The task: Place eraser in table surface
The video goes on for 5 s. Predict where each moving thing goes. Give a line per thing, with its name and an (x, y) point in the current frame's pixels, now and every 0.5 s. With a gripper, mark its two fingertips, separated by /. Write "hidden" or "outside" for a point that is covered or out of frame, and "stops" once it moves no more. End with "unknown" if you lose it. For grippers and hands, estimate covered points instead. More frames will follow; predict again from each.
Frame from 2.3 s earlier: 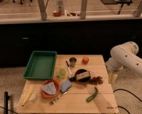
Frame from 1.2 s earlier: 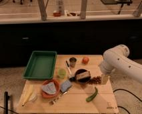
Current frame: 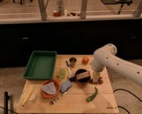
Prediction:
robot's right gripper: (94, 80)/(90, 65) (91, 79)/(87, 64) (90, 79)/(85, 64) (88, 79)/(83, 64) (88, 78)/(82, 65) (88, 78)/(81, 65) (88, 78)/(81, 65) (89, 78)/(81, 66) (88, 78)/(81, 66) (88, 79)/(81, 66) (88, 78)/(82, 68)

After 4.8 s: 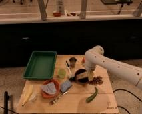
rectangular whiteboard eraser: (83, 76) (83, 75) (84, 75) (85, 74) (85, 72) (83, 71) (81, 71) (78, 74) (76, 76) (74, 81) (73, 86)
robot's right gripper: (88, 79)/(82, 67) (86, 75)/(84, 70) (85, 72)/(85, 72) (85, 71)/(84, 71) (85, 69)/(84, 68) (83, 68)/(82, 67) (80, 67)/(79, 66) (78, 68)/(77, 68) (76, 72)/(75, 71) (73, 76)/(72, 76) (72, 82)/(71, 81)

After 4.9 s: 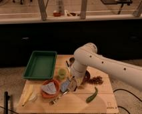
rectangular whiteboard eraser: (73, 85) (73, 89) (71, 95) (72, 98) (74, 98) (74, 99) (74, 99) (74, 99) (74, 98) (74, 97) (74, 96)
robot's right gripper: (72, 81)/(71, 80) (71, 86)/(70, 85) (70, 91)/(70, 90) (70, 93)/(70, 93) (73, 93)/(72, 93) (74, 93)/(73, 92) (75, 92)/(74, 92) (75, 92)/(74, 91) (75, 92)/(74, 91) (78, 94)/(72, 88) (82, 96)/(70, 85)

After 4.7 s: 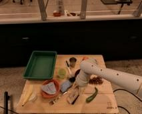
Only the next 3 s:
robot's right gripper: (80, 96)/(71, 86) (82, 95)/(70, 84) (82, 94)/(69, 84) stops

